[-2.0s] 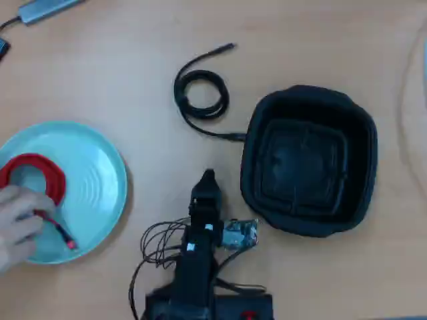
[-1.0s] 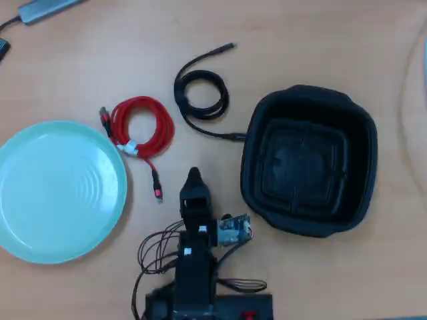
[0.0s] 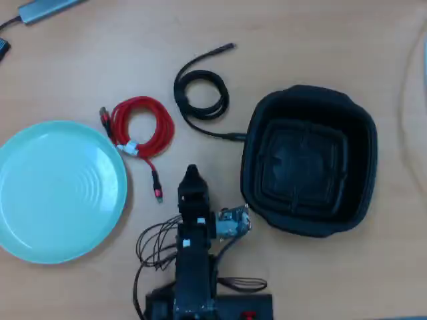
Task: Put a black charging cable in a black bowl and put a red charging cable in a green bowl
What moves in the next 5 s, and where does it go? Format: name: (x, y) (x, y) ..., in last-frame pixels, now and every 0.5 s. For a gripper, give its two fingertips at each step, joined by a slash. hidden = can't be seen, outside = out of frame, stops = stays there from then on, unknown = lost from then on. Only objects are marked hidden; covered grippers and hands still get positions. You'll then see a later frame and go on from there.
black coiled charging cable: (202, 95) (202, 95) (202, 95) (202, 95) (201, 99) (198, 103) (185, 102) (179, 121) (208, 148) (254, 168) (278, 175)
gripper: (190, 170)/(194, 195) (168, 114)/(176, 145) (178, 90)/(176, 119) (198, 105)/(185, 129) (194, 115)/(183, 134) (184, 132)/(184, 133) (171, 114)/(171, 115) (164, 108)/(164, 108) (196, 114)/(196, 114) (265, 135)/(265, 135) (284, 155)/(284, 155)

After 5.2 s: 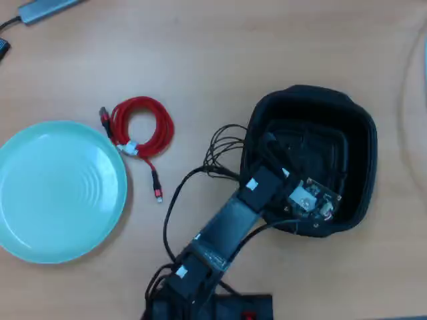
black coiled charging cable: (281, 174) (284, 171) (286, 165) (286, 160) stops
gripper: (285, 153)/(285, 153) (283, 165)/(283, 165) (282, 168)/(282, 168) (307, 157)/(286, 167) (264, 132)/(247, 147) (178, 110)/(182, 130) (144, 128)/(160, 141) (136, 142)/(153, 152) (128, 128)/(145, 139) (141, 136)/(155, 149) (139, 134)/(152, 148)

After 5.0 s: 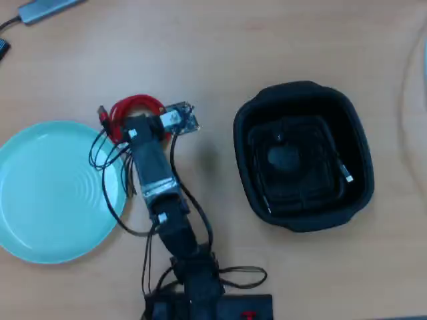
red coiled charging cable: (137, 129) (137, 129) (137, 129) (140, 121) (150, 125) (153, 137) stops
gripper: (139, 134)/(152, 148) (144, 140)/(152, 149) (150, 147)/(152, 149) (143, 121)/(145, 124) (144, 111)/(144, 111) (146, 117)/(146, 117) (160, 143)/(160, 143) (166, 163)/(170, 173) (163, 143)/(169, 173) (153, 141)/(161, 168) (160, 161)/(161, 167)

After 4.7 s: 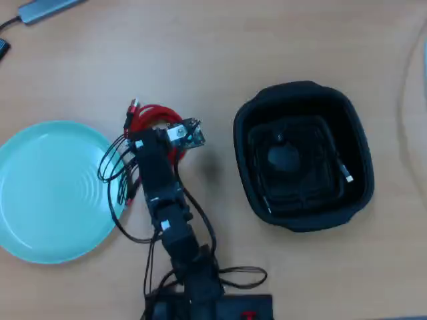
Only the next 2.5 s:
red coiled charging cable: (153, 137) (152, 133) (145, 127) (131, 119) (83, 146) (43, 185)
gripper: (155, 148)/(161, 169) (160, 161)/(161, 167) (159, 135)/(160, 139) (147, 131)/(148, 135) (89, 165)/(92, 168) (60, 199)/(64, 202)

